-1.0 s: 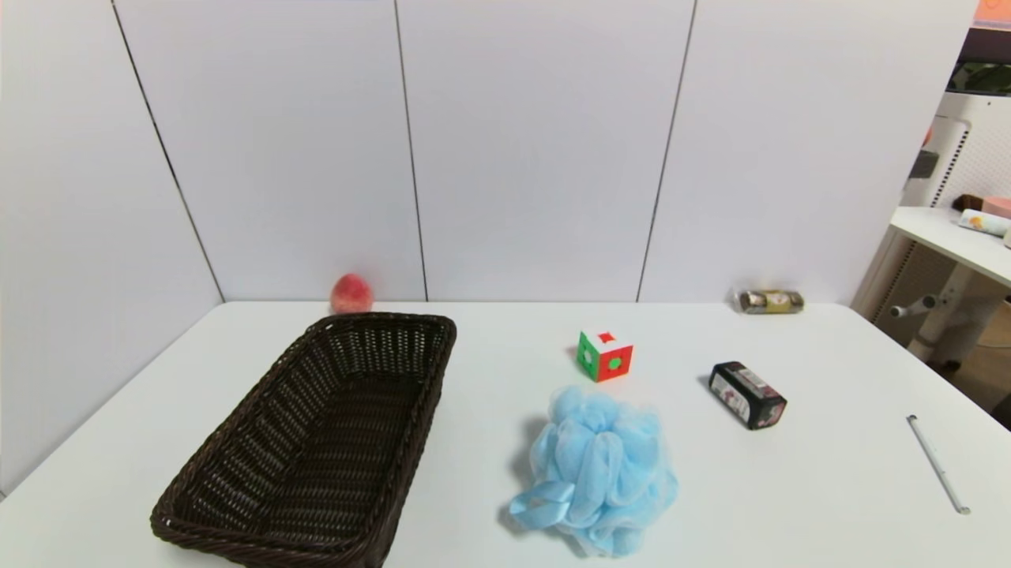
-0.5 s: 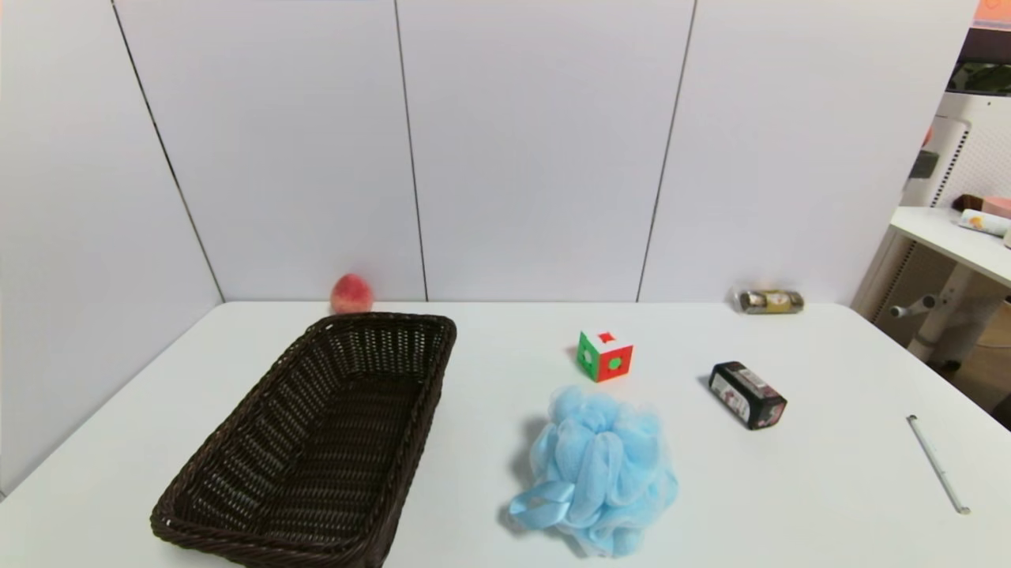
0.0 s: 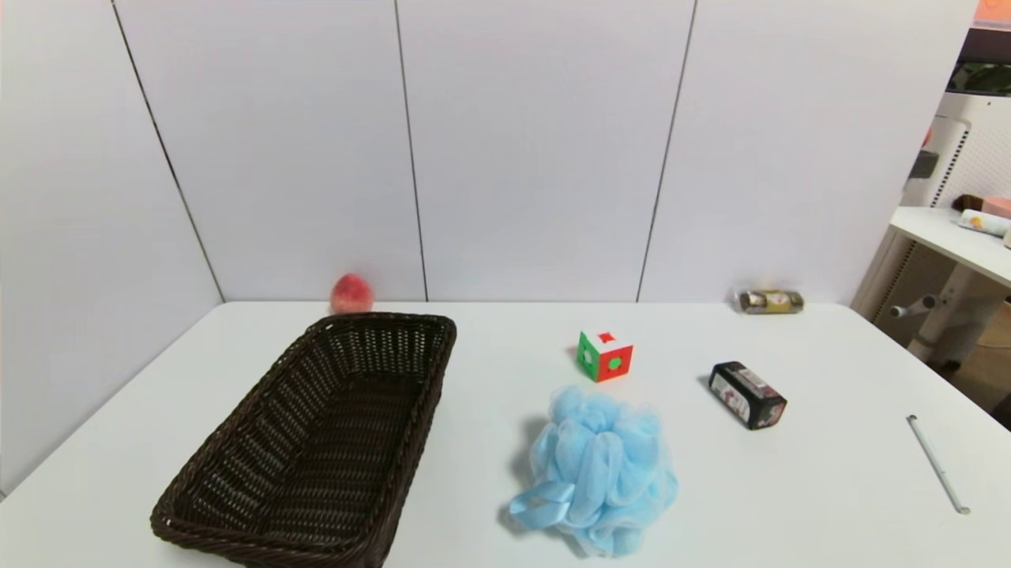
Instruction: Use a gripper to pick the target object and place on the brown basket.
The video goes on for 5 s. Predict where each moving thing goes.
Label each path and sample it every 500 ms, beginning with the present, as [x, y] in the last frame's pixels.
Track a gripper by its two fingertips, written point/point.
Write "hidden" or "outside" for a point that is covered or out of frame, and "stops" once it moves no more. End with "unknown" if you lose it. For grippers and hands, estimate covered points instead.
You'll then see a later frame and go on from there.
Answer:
light blue bath pouf: [599, 472] [599, 472] [599, 472] [599, 472] [599, 473] [599, 475] [600, 478] [577, 411] [551, 334] [441, 247] [387, 304]
robot's left gripper: outside outside/[26, 429] [260, 243]/[337, 302] [523, 352]/[582, 440] [577, 397]/[631, 480] [577, 419]/[628, 497] [584, 445]/[613, 490] [589, 445]/[608, 472] [564, 358]/[578, 374] [418, 243]/[431, 252] [354, 311]/[365, 318]

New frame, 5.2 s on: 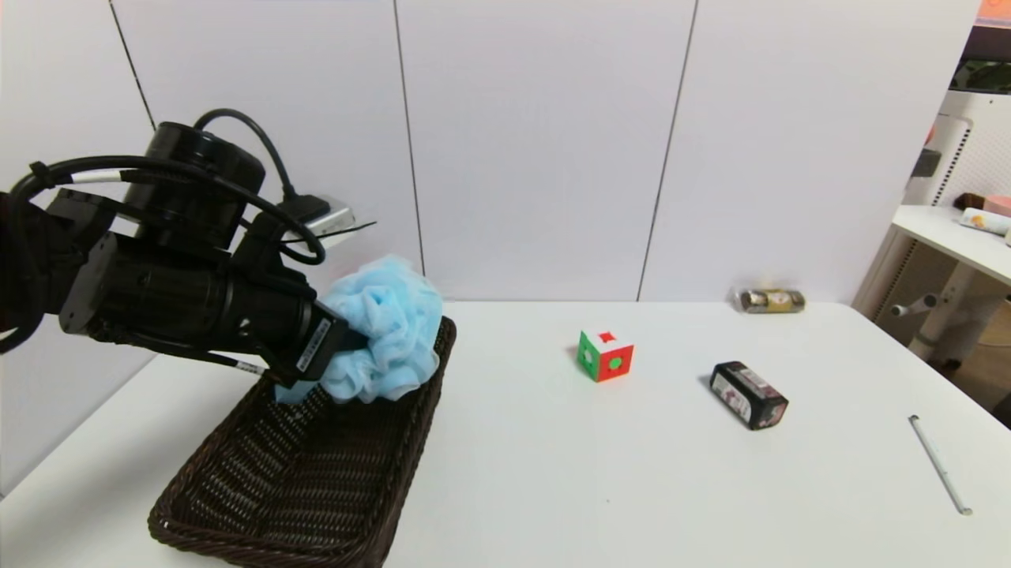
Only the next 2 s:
light blue bath pouf: [368, 331] [330, 431] [344, 429] stops
robot's left gripper: [351, 329]/[362, 336] [324, 351]/[364, 380] [223, 392]/[284, 433] [72, 491]/[165, 540] outside

